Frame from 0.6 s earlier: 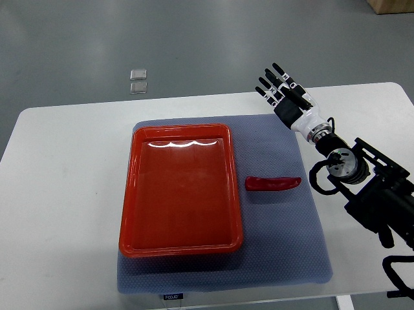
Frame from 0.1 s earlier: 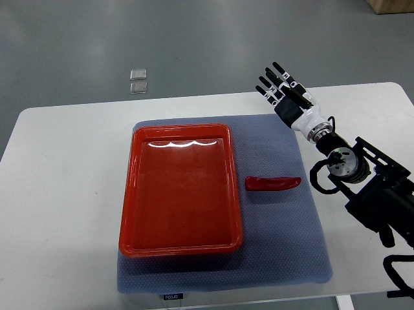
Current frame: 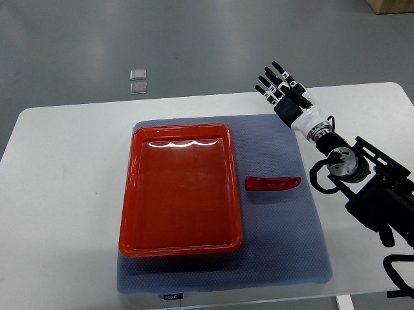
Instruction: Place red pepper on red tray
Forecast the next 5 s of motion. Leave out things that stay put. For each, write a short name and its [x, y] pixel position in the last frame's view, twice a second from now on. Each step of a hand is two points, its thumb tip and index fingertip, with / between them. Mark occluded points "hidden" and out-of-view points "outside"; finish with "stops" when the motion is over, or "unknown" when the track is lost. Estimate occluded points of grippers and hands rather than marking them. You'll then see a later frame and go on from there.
red pepper: [272, 184] [272, 184] [272, 184] [272, 184] [272, 184] [272, 184] [272, 179] [267, 143] [229, 147] [181, 166] [172, 179]
black and white robot hand: [283, 87]/[274, 63] [276, 135]/[259, 105] [270, 183]/[244, 148] [266, 190]/[244, 152] [271, 198]/[249, 160] [268, 197]/[249, 169] [266, 188]/[252, 173] [262, 151]/[249, 138] [225, 155]/[212, 143] [176, 174]/[164, 163] [167, 186]/[155, 176]

